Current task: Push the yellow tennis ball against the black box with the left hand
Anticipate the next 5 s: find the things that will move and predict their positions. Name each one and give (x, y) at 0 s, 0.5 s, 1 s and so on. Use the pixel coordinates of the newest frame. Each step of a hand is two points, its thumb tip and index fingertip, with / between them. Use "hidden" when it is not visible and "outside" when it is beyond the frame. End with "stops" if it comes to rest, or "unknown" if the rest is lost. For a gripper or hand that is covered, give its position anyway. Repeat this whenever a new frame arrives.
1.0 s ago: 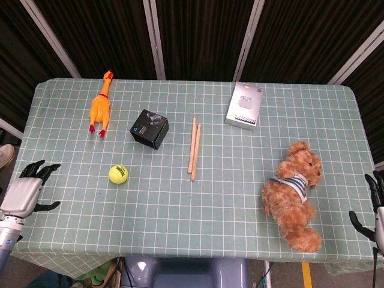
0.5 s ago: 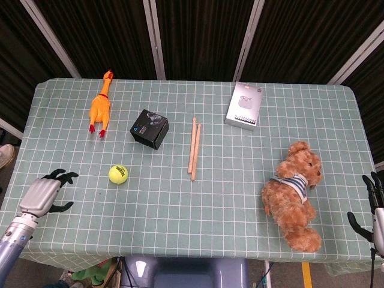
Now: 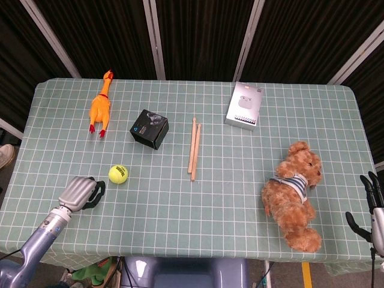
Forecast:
yellow tennis ball: (118, 174) (119, 173) (120, 172) (119, 167) (118, 166) (118, 166) (119, 163) (127, 154) (132, 146) (136, 143) (142, 136)
left robot hand: (100, 194)/(103, 193) (114, 196)/(116, 194) (117, 196)/(121, 190) (116, 191)/(119, 185) (115, 190)/(116, 188) (109, 188)/(110, 187) (108, 182)/(109, 181) (115, 172)/(117, 171) (121, 166)/(121, 165) (124, 159)/(126, 158) (130, 155)/(137, 145)
right robot hand: (347, 212)/(362, 176) (350, 212)/(366, 175) (352, 212)/(369, 175) (353, 211)/(371, 174) (352, 211)/(369, 174) (352, 209)/(368, 172) (350, 209)/(367, 172) (348, 210)/(363, 173) (347, 211)/(361, 173) (346, 211)/(359, 173) (343, 212)/(355, 174)

